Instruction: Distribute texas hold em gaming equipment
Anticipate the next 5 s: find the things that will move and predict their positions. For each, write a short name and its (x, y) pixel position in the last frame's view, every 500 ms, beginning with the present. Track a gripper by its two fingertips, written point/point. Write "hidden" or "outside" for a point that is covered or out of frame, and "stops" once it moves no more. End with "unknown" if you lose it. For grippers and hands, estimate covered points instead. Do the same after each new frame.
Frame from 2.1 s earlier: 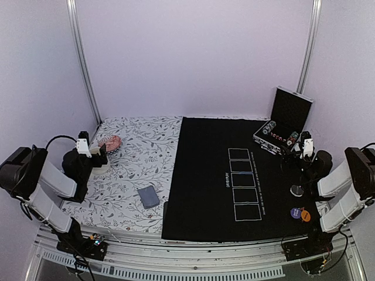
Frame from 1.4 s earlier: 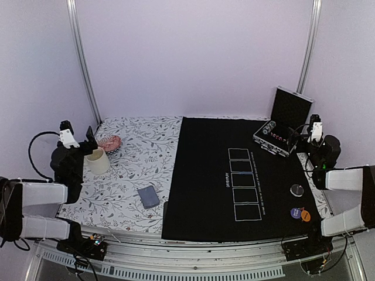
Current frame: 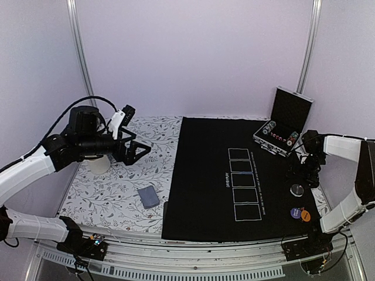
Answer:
clear round dealer button: (297, 190) (297, 190) (296, 189) (267, 158) (237, 128) (235, 135) stops
right gripper: (287, 178)/(309, 186) (288, 182)/(308, 191) (292, 184)/(301, 190) (264, 156)/(271, 157) (234, 128)/(240, 124) (232, 133)/(240, 129) (233, 132)/(247, 128) (268, 183)/(295, 188) (275, 198)/(303, 206) (283, 191)/(310, 206) (299, 181)/(321, 209)

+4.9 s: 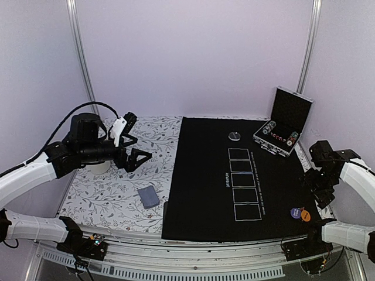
orange big blind button: (305, 215) (305, 215) (305, 215) (306, 215) (307, 213) (308, 206) (308, 206) (307, 205) (306, 205) (306, 203) (299, 192)
right gripper: (300, 180)/(322, 208) (296, 185)/(317, 211) (297, 184)/(315, 213) (300, 193)/(309, 221) (300, 196)/(308, 219) (302, 196)/(309, 205) (301, 181)/(315, 203) (297, 184)/(316, 208) (302, 190)/(313, 206) (304, 194)/(312, 204) (298, 185)/(306, 192)

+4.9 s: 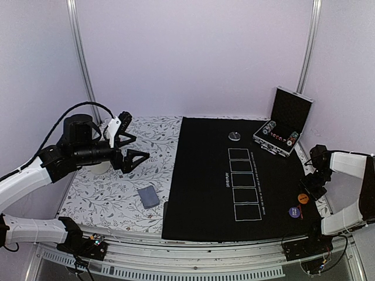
orange big blind button: (303, 198) (289, 173) (249, 166) (213, 164) (213, 168) (209, 172) (207, 175) stops
left gripper: (149, 155)/(136, 138) (150, 156)/(137, 139) (152, 158)/(139, 142) (154, 160)/(141, 144) stops
right gripper: (302, 191)/(309, 198) (287, 167)/(296, 173) (245, 163)/(255, 166) (207, 164)/(217, 162) (207, 168)/(217, 165) (204, 172)/(214, 169) (197, 174)/(215, 169) (195, 169)/(219, 162) (241, 192)/(267, 190) (275, 202)/(301, 208) (283, 195)/(306, 209)

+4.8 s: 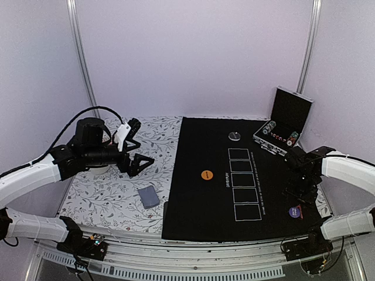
purple small blind button: (294, 212) (294, 212) (294, 212) (293, 211) (292, 210) (292, 210) (292, 210) (289, 205) (281, 190) (277, 180) (277, 181)
right gripper: (283, 195)/(306, 208) (284, 196)/(306, 211) (285, 196)/(305, 213) (285, 195)/(302, 211) (282, 192)/(303, 209) (285, 197)/(301, 211) (287, 202)/(299, 211) (285, 198)/(295, 205) (278, 183)/(288, 190) (273, 174)/(284, 179) (272, 174)/(287, 180)

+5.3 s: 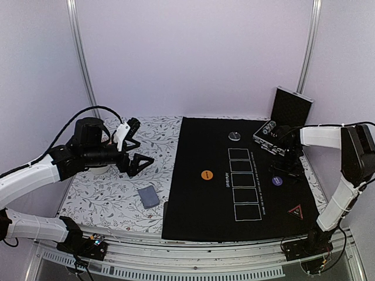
black and red triangular all-in marker: (296, 212) (296, 212) (296, 212) (296, 212) (292, 211) (287, 210) stops
right gripper: (270, 173)/(294, 182) (281, 195)/(304, 205) (280, 200)/(302, 212) (289, 192)/(308, 209) (281, 197)/(302, 213) (272, 200)/(296, 215) (271, 200)/(295, 214) (272, 201)/(296, 215) (277, 198)/(297, 215) stops

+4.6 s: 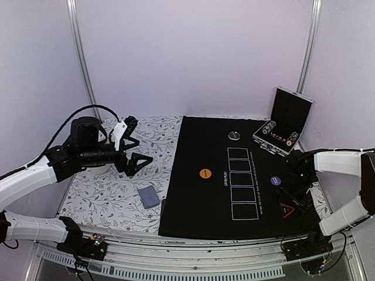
black and red triangular all-in marker: (286, 210) (286, 210) (286, 210) (286, 210) (287, 209) (288, 204) (285, 183) (270, 173) (262, 164) (267, 165) (300, 180)
left gripper: (153, 159)/(139, 143) (153, 159)/(139, 143) (153, 159)/(139, 143) (153, 159)/(139, 143) (153, 159)/(139, 143) (153, 159)/(139, 143) (153, 159)/(140, 143) (154, 160)/(141, 143) (152, 154)/(137, 137) (151, 140)/(134, 125) (150, 138)/(132, 124)
right gripper: (278, 198)/(297, 215) (279, 198)/(296, 214) (279, 199)/(295, 213) (280, 200)/(294, 211) (282, 200)/(293, 209) (283, 197)/(293, 204) (280, 177)/(290, 183) (265, 169)/(275, 173) (257, 160)/(266, 164) (261, 161)/(271, 165) (296, 175)/(305, 180)

